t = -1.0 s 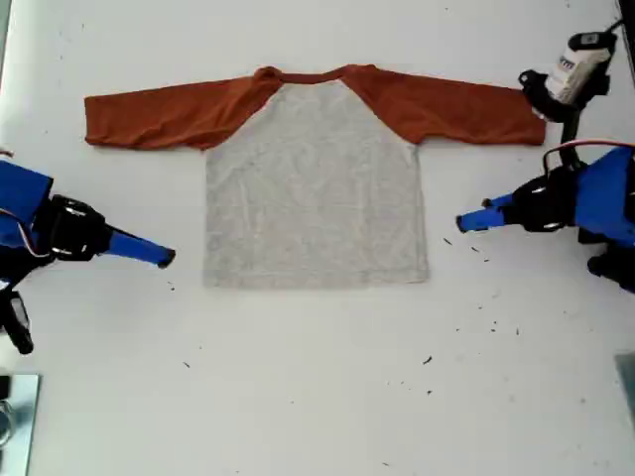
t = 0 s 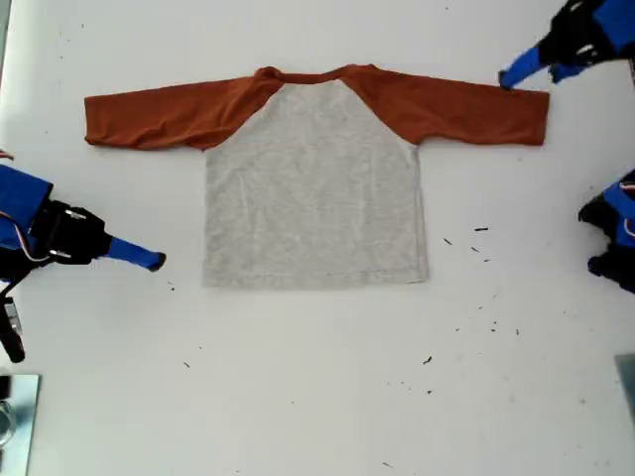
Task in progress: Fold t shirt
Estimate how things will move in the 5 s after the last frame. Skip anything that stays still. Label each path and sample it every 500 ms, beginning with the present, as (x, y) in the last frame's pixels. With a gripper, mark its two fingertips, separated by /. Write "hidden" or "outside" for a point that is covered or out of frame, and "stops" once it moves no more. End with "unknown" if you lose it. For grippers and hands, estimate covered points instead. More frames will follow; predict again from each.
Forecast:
grey shirt with orange sleeves: (315, 168) (316, 168) (336, 167) (324, 169) (311, 171) (310, 172) (310, 172) (307, 172) (303, 174) (316, 180) (329, 189)
robot's left gripper: (157, 266)/(157, 266) (157, 266)/(157, 266) (158, 264)/(158, 264) (159, 263)/(159, 263) (161, 257)/(161, 257) (154, 223)/(154, 223) (112, 100)/(142, 82) (106, 124)/(134, 100) (121, 134)/(123, 133) (225, 123)/(226, 122) (280, 121)/(311, 114)
robot's right gripper: (555, 70)/(520, 73) (570, 111)/(531, 108) (568, 69)/(563, 69) (368, 136)/(355, 148) (469, 151)/(456, 153) (495, 194)/(491, 195) (489, 188)/(485, 188) stops

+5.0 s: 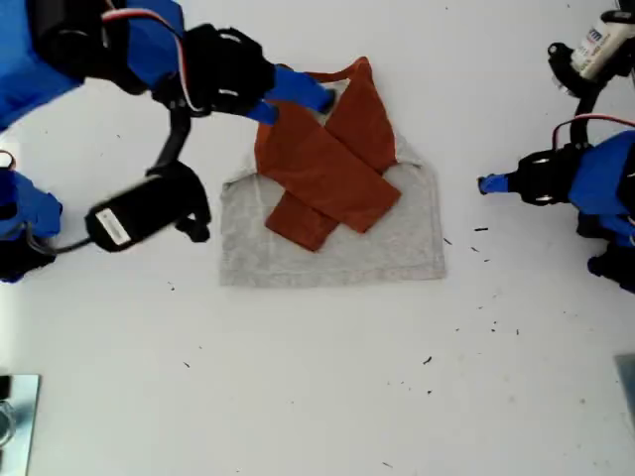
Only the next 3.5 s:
grey shirt with orange sleeves: (329, 189) (329, 189) (329, 189) (330, 189) (330, 188) (330, 211) (327, 221) (320, 166)
robot's left gripper: (280, 121)/(311, 114) (169, 175)/(170, 175) (176, 195)/(201, 189) (202, 256)/(231, 256) (238, 269)/(251, 270) (248, 289)/(248, 289) (240, 305)/(241, 306) (196, 133)/(219, 118)
robot's right gripper: (490, 186)/(486, 186) (490, 186)/(486, 187) (486, 169)/(447, 175) (446, 219)/(415, 226) (441, 239)/(422, 242) (428, 251)/(424, 253) (411, 260)/(408, 262) (474, 121)/(455, 100)

